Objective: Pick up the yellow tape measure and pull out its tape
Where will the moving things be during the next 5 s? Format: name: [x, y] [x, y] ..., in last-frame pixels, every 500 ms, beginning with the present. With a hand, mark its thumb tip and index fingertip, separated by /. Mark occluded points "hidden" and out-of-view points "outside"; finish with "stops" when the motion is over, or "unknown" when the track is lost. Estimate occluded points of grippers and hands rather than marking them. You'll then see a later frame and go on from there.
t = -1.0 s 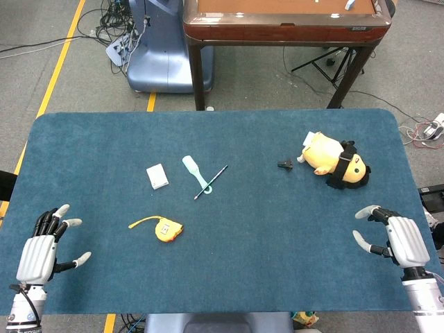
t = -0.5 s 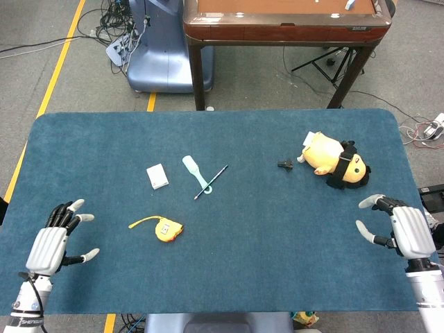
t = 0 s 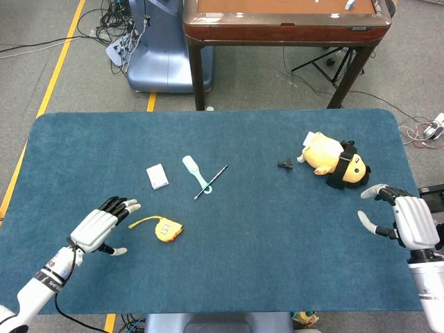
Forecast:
yellow tape measure: [168, 230] [168, 230] [168, 230] [168, 230] [168, 230] [168, 229] [168, 224] [170, 213] [176, 205] [179, 202] [184, 203]
left robot hand: [126, 250]/[140, 206] [149, 248]/[171, 210] [157, 246]/[179, 215] [160, 245]/[178, 219] [159, 242]/[175, 218] [159, 242]/[172, 219] [162, 238]/[171, 213] [167, 228]/[172, 200] [174, 221]/[177, 191] [178, 219]/[181, 189] [183, 220]/[184, 189]
right robot hand: [359, 212]/[361, 196] [359, 214]/[361, 198] [364, 216]/[366, 201] [366, 217]/[369, 203] [366, 218]/[369, 203] [364, 219]/[367, 203] [343, 216]/[346, 199] [299, 206]/[299, 189] [265, 197]/[260, 183] [255, 176]/[242, 177] [241, 174]/[229, 173]

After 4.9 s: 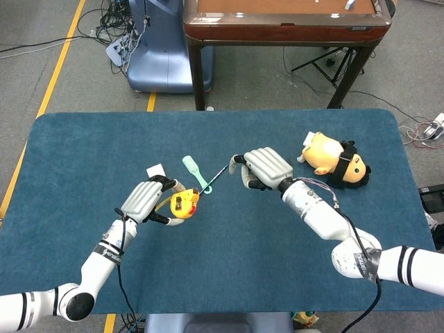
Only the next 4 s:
yellow tape measure: [184, 203] [184, 203] [184, 203] [185, 201] [185, 200] [183, 200] [181, 200] [180, 200] [175, 200]
left robot hand: [183, 221]/[185, 189] [183, 220]/[184, 189] [183, 219]/[184, 189] [184, 217]/[185, 187] [185, 216]/[185, 186] [183, 216]/[183, 187] [181, 216]/[182, 187] [180, 216]/[180, 187] [174, 216]/[174, 187]
right robot hand: [243, 171]/[231, 173] [229, 189]/[221, 175] [216, 201]/[210, 179] [203, 203]/[198, 181] [197, 204]/[193, 183] [197, 199]/[194, 185] [196, 194]/[196, 187] [196, 189]/[196, 185] [203, 186]/[203, 182]

